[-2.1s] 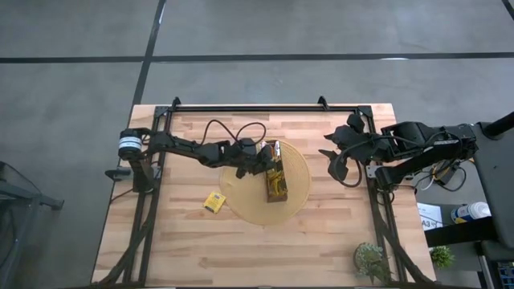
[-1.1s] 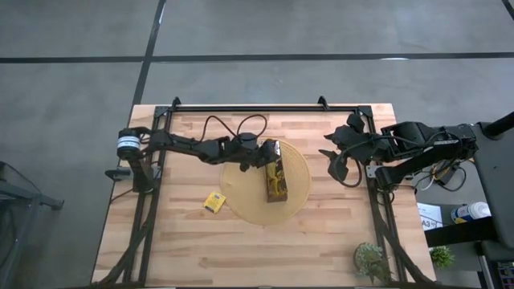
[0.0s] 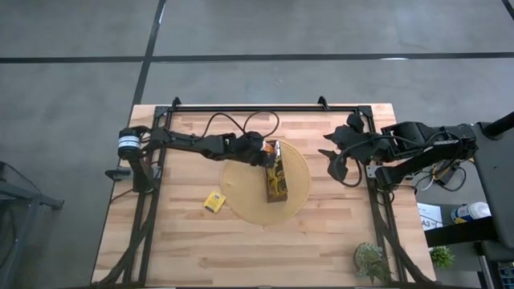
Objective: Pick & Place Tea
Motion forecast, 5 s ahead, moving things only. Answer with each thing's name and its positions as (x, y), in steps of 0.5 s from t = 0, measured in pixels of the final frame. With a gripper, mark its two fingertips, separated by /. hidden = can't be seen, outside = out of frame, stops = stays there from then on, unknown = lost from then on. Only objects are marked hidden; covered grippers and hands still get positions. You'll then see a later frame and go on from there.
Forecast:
robot's left gripper: (272, 158)/(272, 158) (273, 161)/(273, 161) (278, 155)/(278, 155) (279, 166)/(279, 166) (280, 167)/(280, 167) (276, 169)/(276, 169) (276, 162)/(276, 170) (277, 157)/(276, 165) (275, 163)/(275, 166) (274, 165)/(274, 165) (277, 154)/(277, 154)

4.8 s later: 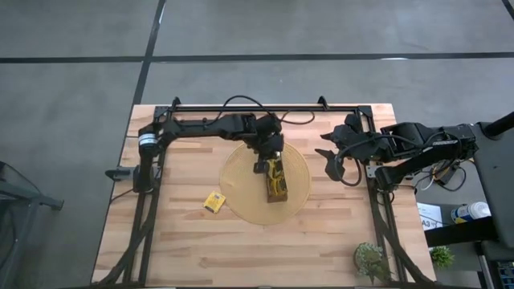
robot's left gripper: (276, 158)/(276, 158) (273, 154)/(273, 154) (263, 155)/(263, 155) (247, 152)/(247, 152) (240, 150)/(240, 150) stops
robot's right gripper: (316, 150)/(321, 138) (311, 153)/(317, 143) (294, 165)/(302, 158) (278, 170)/(288, 165) (269, 171)/(279, 168) (268, 170)/(278, 166) (265, 172)/(274, 168) (265, 174)/(274, 170) (266, 179)/(274, 174) stops

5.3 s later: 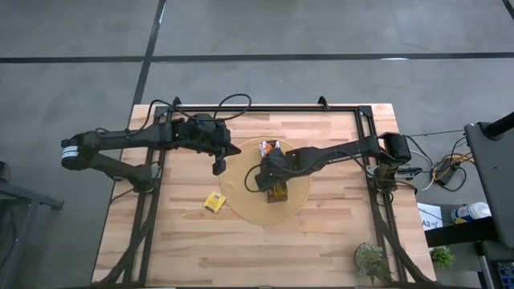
robot's right gripper: (267, 177)/(273, 174) (265, 175)/(270, 172) (267, 172)/(269, 171) (269, 171)/(269, 171) (271, 171)/(271, 171) (276, 162)/(276, 162) (275, 167)/(275, 167) (272, 169)/(272, 169) (274, 166)/(274, 166) stops

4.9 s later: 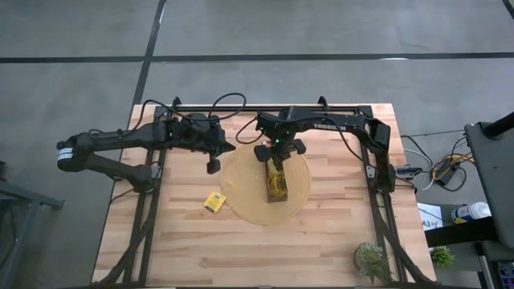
robot's left gripper: (234, 147)/(234, 147) (234, 147)/(234, 147) (234, 147)/(234, 147) (234, 147)/(234, 147) (234, 147)/(234, 147) (226, 156)/(226, 164) (215, 180)/(209, 194) (217, 200)/(211, 213) (214, 203)/(208, 214) (213, 206)/(210, 212) (211, 209)/(211, 209)
robot's right gripper: (274, 165)/(274, 165) (276, 168)/(276, 168) (275, 168)/(275, 168) (272, 168)/(277, 166) (265, 164)/(268, 162) (266, 162)/(269, 158) (277, 158)/(283, 149) (292, 159)/(299, 150) stops

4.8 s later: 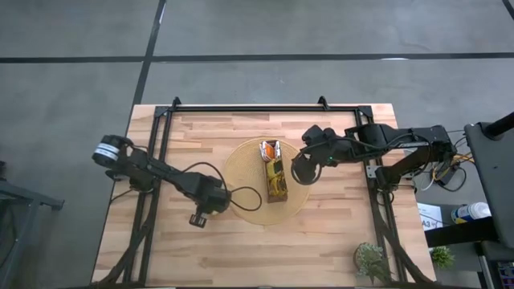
yellow tea packet: (215, 205) (226, 196) (250, 170) (265, 161) (271, 165) (272, 168) stops
robot's left gripper: (212, 211)/(212, 211) (224, 201)/(224, 201) (255, 170)/(255, 170) (273, 149)/(273, 149) (274, 161)/(274, 161) (276, 165)/(276, 165) (272, 167)/(272, 167) (275, 165)/(275, 165) stops
robot's right gripper: (293, 160)/(300, 151) (306, 150)/(313, 142) (316, 144)/(322, 135) stops

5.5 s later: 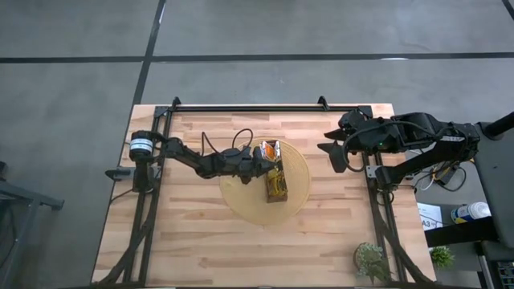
robot's left gripper: (275, 166)/(276, 163) (275, 166)/(276, 164) (275, 167)/(277, 163) (275, 168)/(277, 164) (274, 161)/(276, 157) (281, 160)/(283, 160) (274, 163)/(274, 163) (261, 167)/(261, 167) (244, 163)/(244, 163) (234, 159)/(234, 159) (233, 157)/(233, 157)
robot's right gripper: (318, 146)/(324, 136) (318, 145)/(324, 136) (318, 145)/(324, 136) (318, 145)/(324, 136) (318, 145)/(324, 136) (318, 144)/(325, 135) (317, 152)/(319, 150) (304, 155)/(304, 155) (290, 164)/(290, 164) (282, 167)/(282, 167) (279, 168)/(279, 168)

